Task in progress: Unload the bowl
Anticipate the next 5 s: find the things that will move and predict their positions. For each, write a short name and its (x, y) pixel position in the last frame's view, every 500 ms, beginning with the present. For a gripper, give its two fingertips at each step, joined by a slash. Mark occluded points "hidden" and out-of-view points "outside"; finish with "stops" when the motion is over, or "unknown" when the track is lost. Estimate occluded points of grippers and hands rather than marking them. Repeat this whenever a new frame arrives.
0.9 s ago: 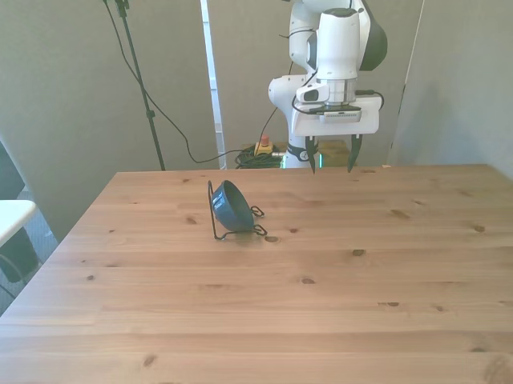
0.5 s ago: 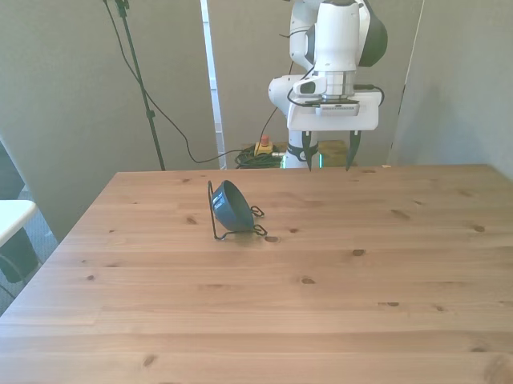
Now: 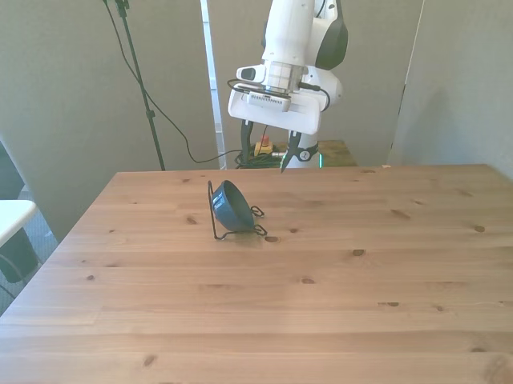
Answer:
blue bowl: (232, 206) (232, 206) (232, 206) (232, 206) (232, 206) (233, 206) (234, 204) (235, 203) (255, 189) (292, 199) (332, 217)
gripper: (251, 160)/(284, 169) (232, 162)/(262, 177) (222, 178)/(249, 197) (212, 176)/(236, 196) (204, 178)/(227, 199) (211, 184)/(225, 197) (218, 190)/(220, 192) (222, 189)/(222, 189) (236, 176)/(236, 176) (287, 191)/(287, 191) (340, 224)/(340, 224)

